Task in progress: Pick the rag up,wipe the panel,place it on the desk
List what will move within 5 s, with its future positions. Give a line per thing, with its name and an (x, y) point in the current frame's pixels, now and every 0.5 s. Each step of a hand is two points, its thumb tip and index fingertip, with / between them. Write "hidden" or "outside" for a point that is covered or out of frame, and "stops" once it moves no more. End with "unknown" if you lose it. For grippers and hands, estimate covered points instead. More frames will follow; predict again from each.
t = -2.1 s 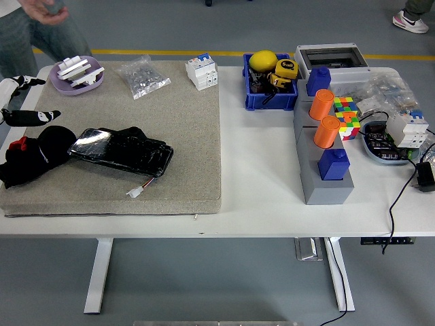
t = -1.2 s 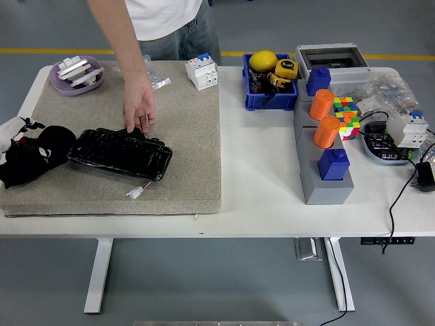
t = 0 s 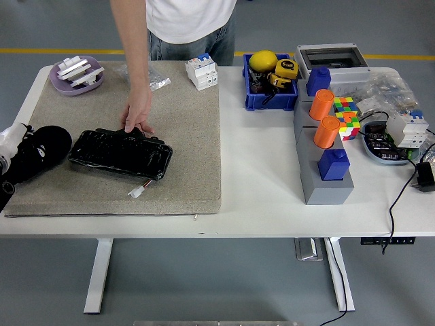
black rag: (31, 155) (24, 134) (50, 132) (73, 139) (104, 146) (131, 151) (147, 154) (133, 150) (102, 144) (73, 140) (64, 140)
white and black robot hand: (45, 151)/(38, 134) (35, 130)/(26, 113) (60, 130)/(52, 110) (82, 138)/(76, 118) (112, 148)/(110, 126) (139, 155)/(140, 131) (154, 159)/(157, 134) (139, 155)/(142, 132) (106, 146)/(104, 125) (81, 141)/(76, 120) (74, 140)/(68, 120)

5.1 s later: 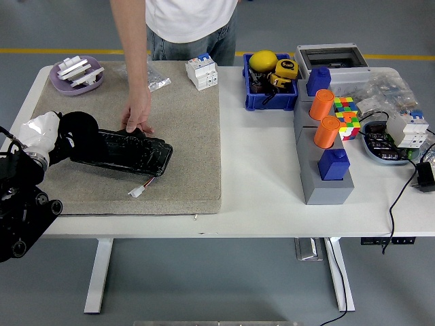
black rag: (64, 140) (101, 144) (129, 151) (146, 157) (126, 151) (94, 145) (70, 142) (72, 143) (111, 148) (137, 155) (139, 157)
white and black robot hand: (73, 141)/(67, 120) (106, 146)/(102, 124) (135, 155)/(134, 131) (153, 162)/(155, 138) (133, 155)/(132, 132) (103, 148)/(98, 126) (81, 145)/(74, 124) (82, 145)/(76, 124) (118, 151)/(115, 129) (144, 160)/(145, 137) (148, 162)/(148, 138)

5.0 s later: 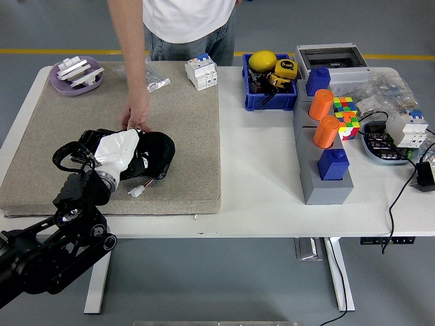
black rag: (139, 157) (110, 151) (81, 145) (55, 146) (40, 149) (38, 153) (40, 156) stops
white and black robot hand: (148, 162)/(148, 138) (120, 155)/(116, 132) (91, 149)/(85, 127) (65, 149)/(58, 128) (51, 150)/(42, 129) (51, 151)/(42, 130) (53, 153)/(42, 126) (50, 142)/(35, 110) (56, 117)/(35, 87) (69, 95)/(46, 76) (67, 94)/(48, 78)
human hand on the right: outside outside outside (241, 12)/(245, 15) (179, 29)/(185, 33) outside outside outside outside outside outside

